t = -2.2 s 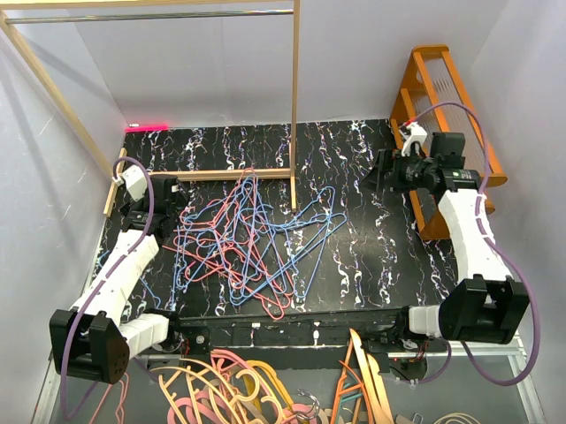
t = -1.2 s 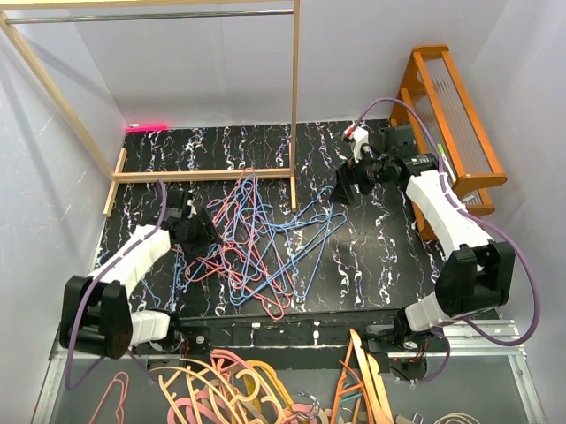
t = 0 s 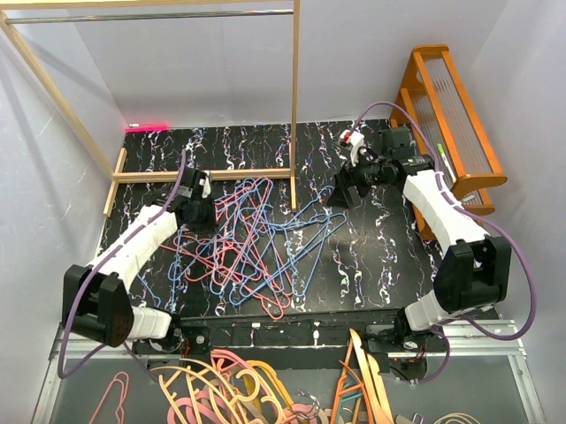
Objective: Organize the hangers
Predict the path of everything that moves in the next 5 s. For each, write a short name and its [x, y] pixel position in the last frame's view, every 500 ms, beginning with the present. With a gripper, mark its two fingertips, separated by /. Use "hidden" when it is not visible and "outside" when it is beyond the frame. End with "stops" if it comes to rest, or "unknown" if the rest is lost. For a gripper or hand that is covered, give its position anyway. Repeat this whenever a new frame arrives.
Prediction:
blue wire hanger: [234, 231] [239, 237] [242, 242] [244, 240] [246, 237] [244, 231] [242, 226] [240, 221] [238, 219] [229, 215] [206, 208]
pink wire hanger: [237, 225] [241, 227] [245, 229] [244, 227] [244, 226] [249, 224] [253, 223] [257, 222] stops
robot's left gripper: [217, 232]/[218, 231] [238, 241]/[239, 241] [234, 238]/[235, 238] [236, 236]/[237, 237] [222, 228]/[248, 235] [170, 210]/[207, 208] [193, 224]/[220, 216] [204, 229]/[224, 222] [210, 227]/[214, 226] [190, 223]/[195, 224] [155, 211]/[158, 213]
robot's right gripper: [325, 203]/[340, 185] [277, 202]/[278, 179] [282, 221]/[282, 199] [272, 221]/[272, 204] [269, 218]/[269, 216] [272, 213]/[272, 212] [270, 207]/[270, 205] [270, 196]/[270, 195] [268, 195]/[268, 193] [268, 203]/[270, 182] [271, 202]/[277, 179]

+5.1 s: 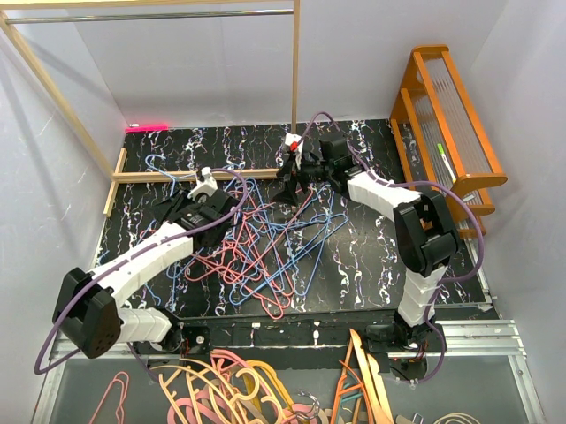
blue wire hanger: [200, 207] [219, 209] [231, 209] [235, 206] [244, 207] [258, 212] [268, 211] [277, 212] [282, 216] [278, 207] [269, 205]
robot's left gripper: [149, 208]/[152, 210] [184, 220]/[187, 221] [181, 222]/[184, 224] [180, 222]/[183, 223] [172, 207]/[204, 215] [119, 210]/[153, 208] [169, 180]/[217, 192] [216, 51]/[264, 65] [194, 150]/[223, 153] [185, 223]/[214, 230] [217, 207]/[236, 223]
robot's right gripper: [270, 199]/[276, 175] [273, 185]/[271, 154] [279, 221]/[269, 198] [268, 224]/[263, 210] [266, 215]/[266, 214] [305, 215]/[304, 214] [316, 210]/[315, 209] [326, 215]/[326, 213] [331, 219]/[331, 217] [324, 207]/[323, 206] [312, 211]/[311, 210]

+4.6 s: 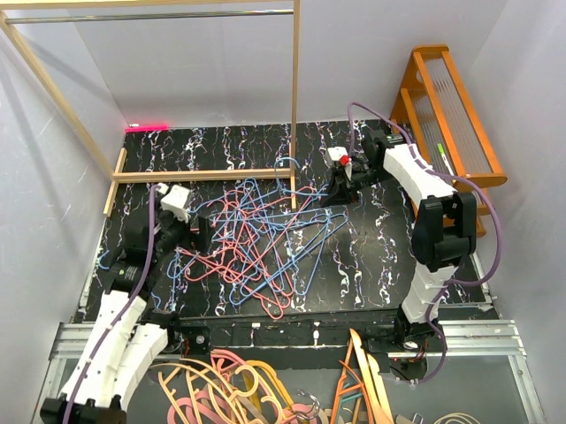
blue wire hanger: [276, 203] [267, 206] [267, 208] [262, 202] [228, 188] [180, 145] [158, 101] [174, 67] [173, 55] [181, 58] [184, 63]
robot's left gripper: [188, 216]/[216, 228] [222, 207]/[239, 222] [219, 224]/[230, 237] [225, 238]/[226, 239] [192, 225]/[193, 226] [146, 200]/[148, 201] [134, 155]/[135, 155] [154, 124]/[156, 124] [147, 111]/[149, 112] [165, 114]/[166, 114] [126, 126]/[171, 136]
robot's right gripper: [319, 206]/[318, 204] [312, 211]/[311, 209] [312, 211]/[311, 209] [313, 213]/[309, 203] [303, 189]/[306, 166] [300, 183]/[306, 160] [301, 187]/[307, 164] [303, 190]/[309, 165] [303, 191]/[309, 165] [304, 191]/[309, 166] [309, 186]/[323, 167]

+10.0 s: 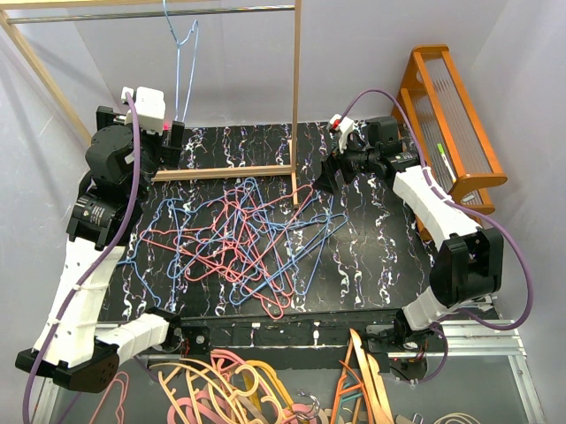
robot's left gripper: [122, 124]/[167, 133] [122, 124]/[167, 133] [122, 124]/[167, 133] [122, 124]/[167, 133] [122, 124]/[167, 133] [122, 124]/[167, 133] [128, 127]/[172, 136] [165, 170]/[197, 181] [221, 242]/[236, 242] [235, 258]/[248, 259] [227, 248]/[239, 251]
robot's right gripper: [312, 185]/[328, 167] [312, 185]/[328, 167] [312, 185]/[328, 167] [312, 185]/[328, 167] [312, 185]/[328, 167] [312, 185]/[328, 167] [314, 188]/[330, 171] [323, 190]/[342, 174] [334, 194]/[357, 178] [338, 191]/[361, 175] [341, 192]/[365, 175]

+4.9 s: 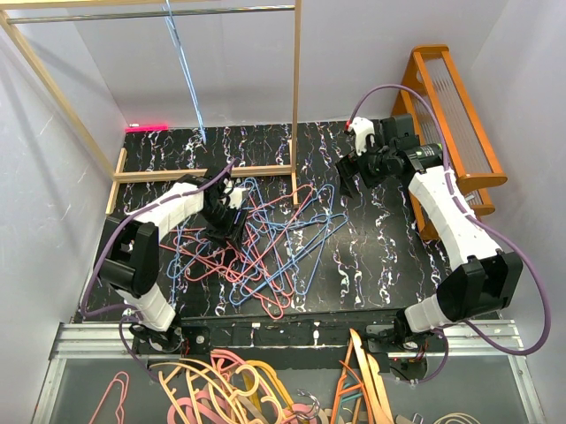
pink wire hanger: [260, 223] [259, 222] [259, 222] [250, 224] [238, 226] [238, 224] [238, 221] [237, 221] [240, 217] [245, 217] [248, 215]
blue wire hanger: [287, 247] [287, 247] [287, 247] [287, 247] [287, 247] [287, 247] [286, 247] [281, 247] [281, 248] [299, 257] [308, 261]
blue wire hanger: [307, 235] [307, 235] [307, 235] [307, 235] [307, 235] [307, 235] [307, 235] [307, 235] [309, 236] [324, 249] [337, 257]
robot's left gripper: [227, 248]/[240, 250] [229, 254]/[242, 257] [238, 260]/[239, 260] [228, 232]/[228, 233] [224, 237]/[224, 237] [219, 231]/[220, 231] [222, 220]/[222, 220] [221, 220]/[221, 220] [207, 224]/[210, 225] [204, 218]/[208, 220] [212, 228]/[213, 230]
robot's right gripper: [340, 191]/[364, 175] [341, 191]/[365, 175] [341, 191]/[365, 175] [323, 187]/[337, 162] [263, 196]/[270, 170] [252, 205]/[256, 180] [246, 217]/[249, 195] [245, 208]/[245, 203] [251, 203]/[252, 202] [261, 196]/[261, 194] [263, 200]/[263, 198]

